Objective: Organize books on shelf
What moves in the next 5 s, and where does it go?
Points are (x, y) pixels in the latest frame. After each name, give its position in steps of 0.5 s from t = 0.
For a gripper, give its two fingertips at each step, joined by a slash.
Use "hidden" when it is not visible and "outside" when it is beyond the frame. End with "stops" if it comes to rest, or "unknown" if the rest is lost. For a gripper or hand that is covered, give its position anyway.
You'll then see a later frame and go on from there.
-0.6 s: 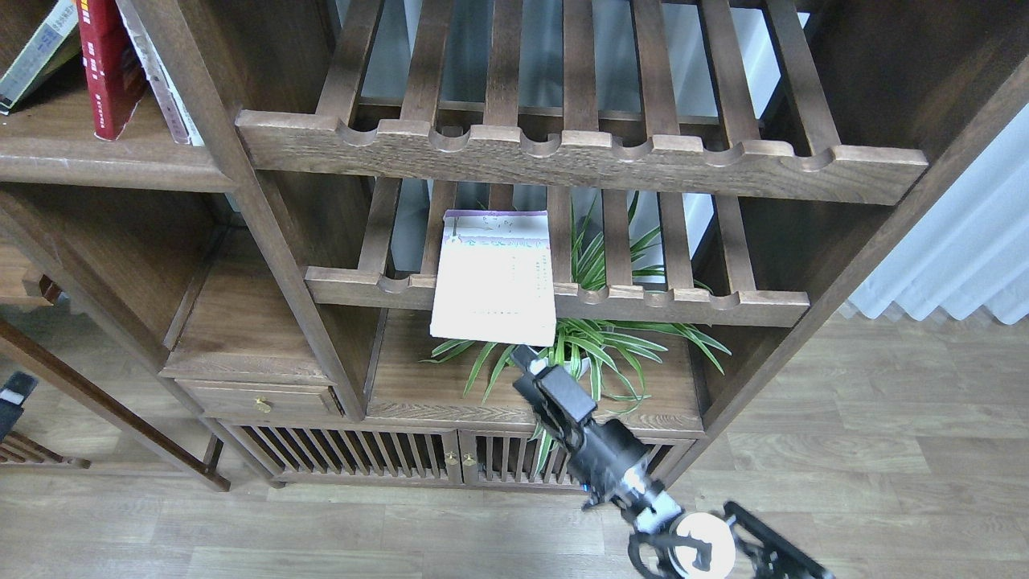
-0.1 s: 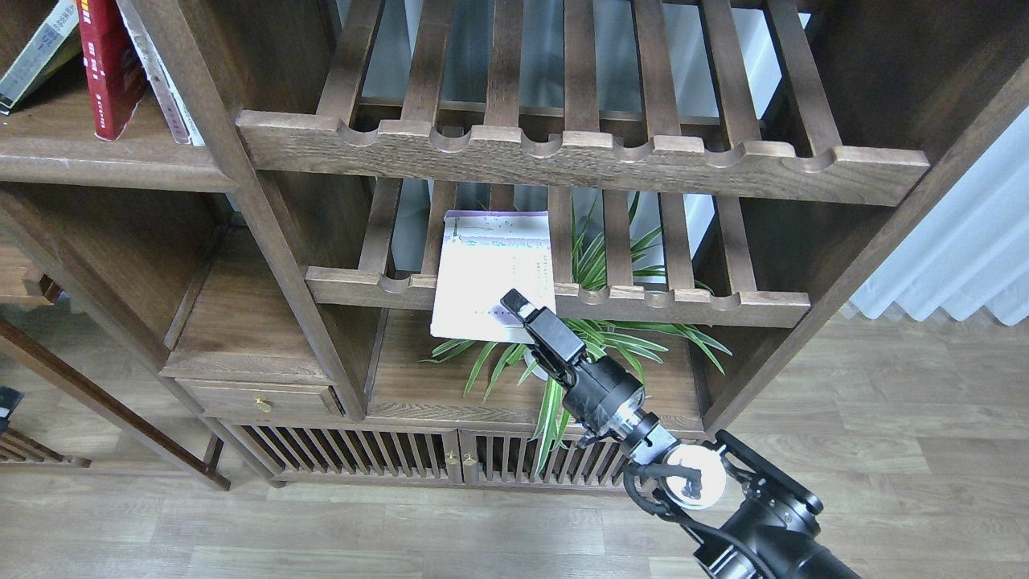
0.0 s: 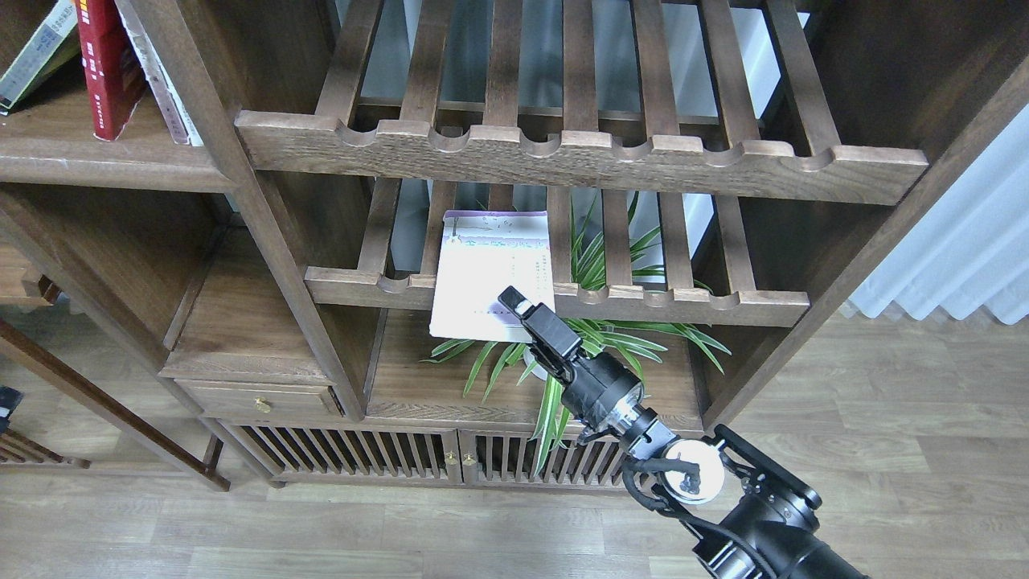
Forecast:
white and lavender book: (494, 277) (489, 272) (467, 338) (424, 444) (400, 479) (397, 491) (350, 473) (147, 344) hidden (5, 8) hidden
robot's left gripper: outside/(51, 424) outside/(45, 418) (117, 420)/(191, 452) (293, 444)/(354, 481) (364, 445)/(395, 465) (376, 458)/(382, 461) (327, 441)/(333, 445) (112, 335)/(121, 340) outside outside outside
robot's right gripper: (522, 289)/(484, 325) (513, 302)/(510, 304) (470, 401)/(467, 404) (438, 508)/(436, 512) (423, 530)/(421, 534) (428, 525)/(424, 532) (454, 498)/(416, 577) (460, 504)/outside (467, 510)/outside stops

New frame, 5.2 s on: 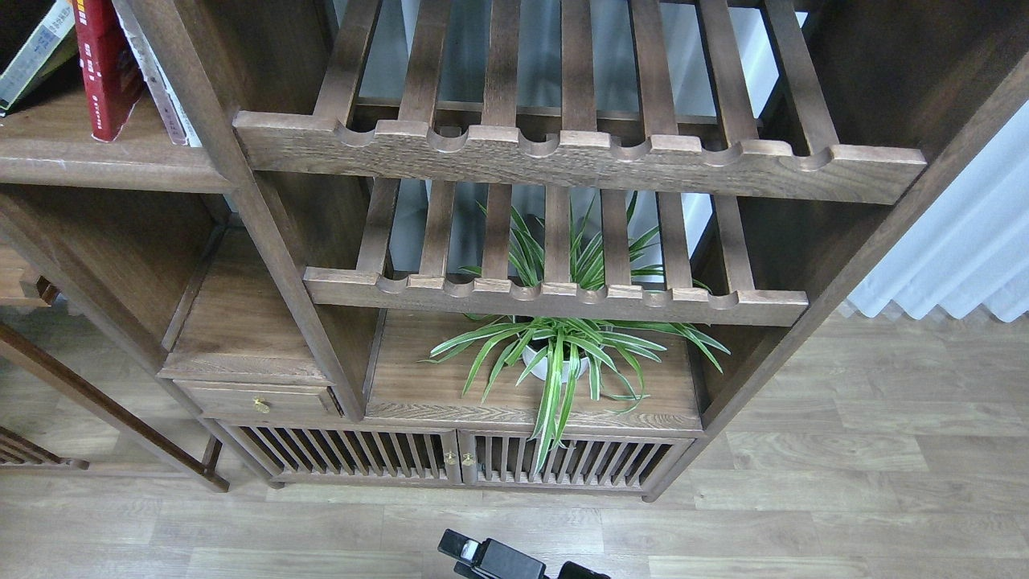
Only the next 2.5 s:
robot's left gripper: outside outside outside outside outside/(41, 104) (102, 244)/(172, 300)
robot's right gripper: (468, 511)/outside (469, 512)/outside (469, 512)/outside (487, 488)/(445, 557) (514, 447)/(466, 506) (524, 434)/(474, 490)

